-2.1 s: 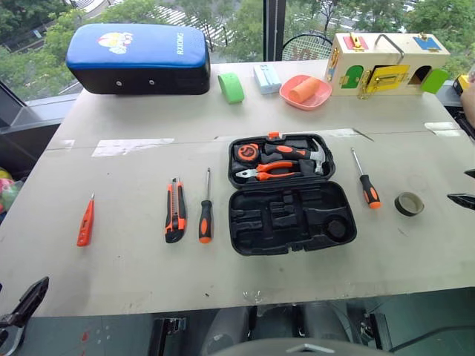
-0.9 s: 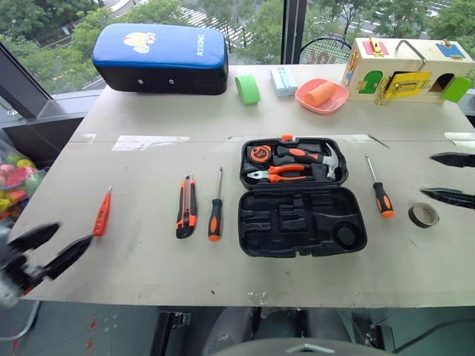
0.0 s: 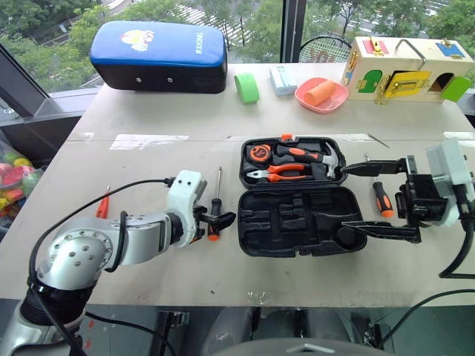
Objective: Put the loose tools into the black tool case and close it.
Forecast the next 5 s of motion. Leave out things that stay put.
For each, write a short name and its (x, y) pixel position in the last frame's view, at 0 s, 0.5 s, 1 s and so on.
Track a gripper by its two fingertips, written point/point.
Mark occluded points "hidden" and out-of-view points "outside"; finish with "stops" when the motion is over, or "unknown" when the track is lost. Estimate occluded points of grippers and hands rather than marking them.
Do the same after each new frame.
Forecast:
black and orange screwdriver: (217, 210) (218, 209) (238, 199) (260, 187) (279, 196) (283, 197) stops
left gripper: (207, 209)/(235, 215) (210, 213)/(235, 218) (232, 201)/(245, 207) (256, 186)/(255, 195) (270, 193)/(267, 202) (276, 186)/(275, 204) (284, 180)/(283, 201) (291, 194)/(287, 198) (292, 195)/(288, 199) (286, 190)/(280, 201) (258, 171)/(248, 209)
right gripper: (341, 170)/(341, 223) (338, 167)/(338, 218) (342, 173)/(340, 222) (348, 182)/(344, 227) (350, 184)/(344, 228) (351, 183)/(343, 227) (351, 182)/(343, 227) (351, 184)/(342, 227) (352, 183)/(342, 226) (371, 188)/(357, 227) (443, 216)/(413, 239)

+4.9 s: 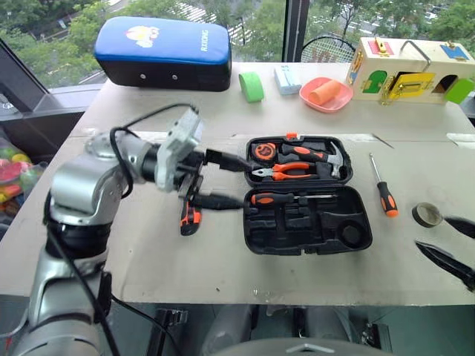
black and orange screwdriver: (284, 198) (283, 198) (283, 198) (281, 198) (278, 198) (278, 198) (278, 198) (278, 198) (275, 199) (279, 198) (283, 198)
black and orange screwdriver: (384, 190) (381, 189) (380, 188) (352, 189) (318, 197) (318, 205) (316, 205) (312, 205) (312, 205) (316, 205) (319, 205)
orange voltage tester pen: hidden hidden hidden hidden hidden hidden hidden hidden (88, 220) (95, 216) (98, 212)
orange and black utility knife: (191, 205) (188, 206) (188, 206) (185, 208) (182, 210) (183, 209) (183, 209) (183, 209) (178, 211) (184, 208) (188, 206)
black tape roll: (427, 215) (422, 213) hidden (422, 212) hidden (419, 209) (419, 209) hidden (415, 206) (420, 210) (425, 214)
black tool case: (304, 196) (301, 196) (301, 196) (299, 196) (296, 196) (296, 196) (296, 196) (296, 196) (294, 196) (298, 196) (302, 196)
left gripper: (257, 168)/(246, 205) (261, 184)/(256, 226) (262, 177)/(264, 216) (252, 183)/(254, 222) (236, 197)/(238, 234) (238, 200)/(240, 240) (239, 199)/(241, 239) (239, 197)/(241, 235) (206, 199)/(218, 229) (89, 238)/(122, 245) (61, 236)/(94, 235)
right gripper: (444, 218)/(415, 242) (439, 207)/(407, 225) (389, 197)/(367, 197) (361, 191)/(353, 197) (326, 190)/(325, 204) (322, 197)/(323, 210) (300, 174)/(303, 205) (300, 200)/(301, 205) (295, 186)/(296, 193) (287, 178)/(302, 221) (283, 173)/(299, 226)

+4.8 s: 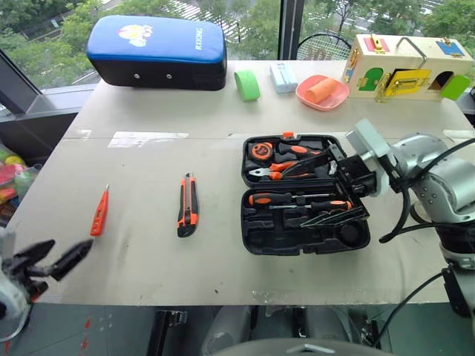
orange voltage tester pen: (99, 213) (96, 212) (93, 210) (174, 208) (258, 213) (273, 216) (277, 215) stops
left gripper: (55, 241)/(94, 240) (71, 228)/(96, 228) (87, 215)/(98, 215) (167, 208)/(172, 214) (251, 209)/(251, 219) (269, 210)/(268, 220) (270, 208)/(269, 230) (273, 208)/(270, 223) (282, 205)/(279, 210) (276, 208)/(273, 212) (275, 208)/(272, 212)
right gripper: (282, 174)/(300, 225) (283, 173)/(299, 227) (285, 173)/(298, 228) (299, 189)/(311, 243) (314, 205)/(321, 256) (312, 204)/(316, 252) (310, 204)/(313, 249) (310, 201)/(313, 246) (310, 200)/(312, 243) (311, 197)/(313, 239) (309, 197)/(311, 238)

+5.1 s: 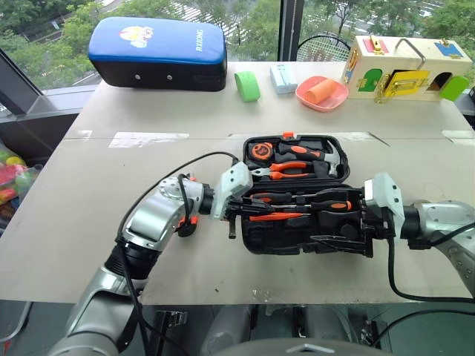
orange and black utility knife: (188, 205) (188, 205) (185, 207) (189, 205) (199, 203) (213, 202) (227, 201) (260, 221) (274, 228) (288, 235) (290, 236)
black tape roll: (422, 211) (422, 211) (419, 210) (425, 214) (429, 217) hidden hidden (430, 217) (428, 215) stops
left gripper: (275, 208)/(272, 212) (277, 215)/(274, 219) (266, 211)/(263, 216) (143, 245)/(169, 251) (134, 236)/(163, 240) (172, 222)/(189, 231) (209, 207)/(215, 223) (250, 215)/(248, 236) (265, 215)/(261, 241) (281, 214)/(274, 246) (285, 227)/(281, 237)
right gripper: (309, 197)/(310, 237) (309, 197)/(310, 237) (307, 197)/(308, 239) (295, 179)/(303, 229) (295, 182)/(305, 233) (303, 191)/(311, 241) (311, 200)/(317, 250) (325, 210)/(327, 257) (328, 207)/(328, 254) (331, 205)/(328, 250) (330, 205)/(327, 249)

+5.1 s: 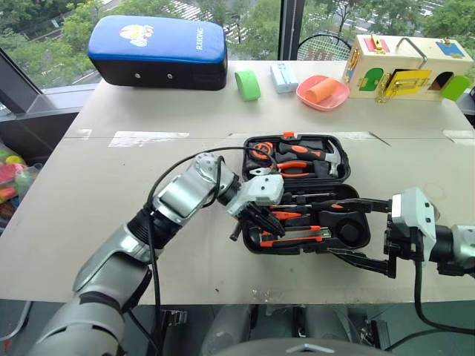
black tape roll: (426, 214) (425, 212) (426, 213) (422, 210) (423, 211) (424, 211) (359, 224) (349, 229) (349, 230) (350, 231) (344, 233)
left gripper: (285, 231)/(282, 235) (289, 234)/(286, 238) (282, 179)/(292, 197) (282, 182)/(278, 222) (281, 191)/(280, 237) (281, 191)/(279, 237) (276, 201)/(273, 245) (265, 199)/(264, 239) (250, 192)/(253, 223) (221, 196)/(222, 206) (229, 205)/(228, 209)
right gripper: (330, 205)/(327, 249) (330, 205)/(327, 251) (388, 209)/(373, 247) (469, 231)/(441, 254) (427, 207)/(404, 225) (417, 211)/(406, 215) (358, 227)/(348, 238) (354, 216)/(347, 234) (361, 190)/(358, 217) (360, 188)/(361, 200) (355, 200)/(356, 207)

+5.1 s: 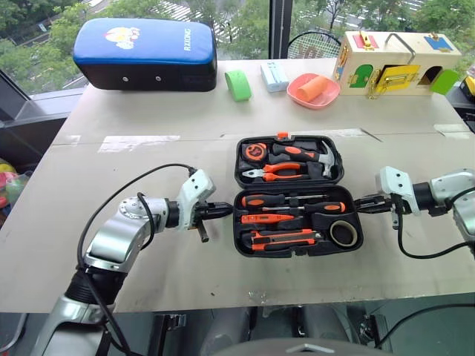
black and orange screwdriver: (276, 200) (277, 225) (277, 227) (276, 227) (275, 228) (274, 217) (269, 190) hidden hidden hidden hidden
black and orange screwdriver: (312, 208) (315, 234) (315, 236) (315, 236) (315, 237) (312, 225) (305, 197) hidden hidden hidden hidden
orange voltage tester pen: (269, 219) (269, 248) (269, 249) (269, 249) (269, 250) (267, 238) (263, 207) hidden hidden hidden hidden
orange and black utility knife: (283, 240) (284, 272) (284, 274) (283, 275) (283, 275) (281, 261) (276, 227) hidden hidden hidden hidden
black tape roll: (343, 234) (349, 265) (350, 267) (349, 267) (349, 267) (345, 253) (334, 220) hidden hidden hidden hidden
black tool case: (295, 197) (298, 224) (298, 226) (297, 226) (297, 226) (295, 213) (289, 181) (287, 200) (292, 202) (294, 206) (295, 211)
left gripper: (233, 207)/(232, 211) (231, 234)/(230, 240) (228, 218)/(228, 222) (232, 188)/(232, 192) (238, 185)/(237, 190) (233, 177)/(233, 183) (227, 158)/(228, 163) (194, 186)/(206, 196) (202, 179)/(209, 185) (237, 178)/(239, 181) (252, 201)/(253, 205)
right gripper: (354, 202)/(355, 209) (360, 228)/(362, 236) (362, 208)/(358, 220) (354, 176)/(347, 189) (338, 177)/(339, 182) (341, 167)/(341, 172) (349, 146)/(346, 152) (353, 201)/(352, 220) (343, 248)/(344, 260) (335, 232)/(336, 237) (336, 206)/(338, 211)

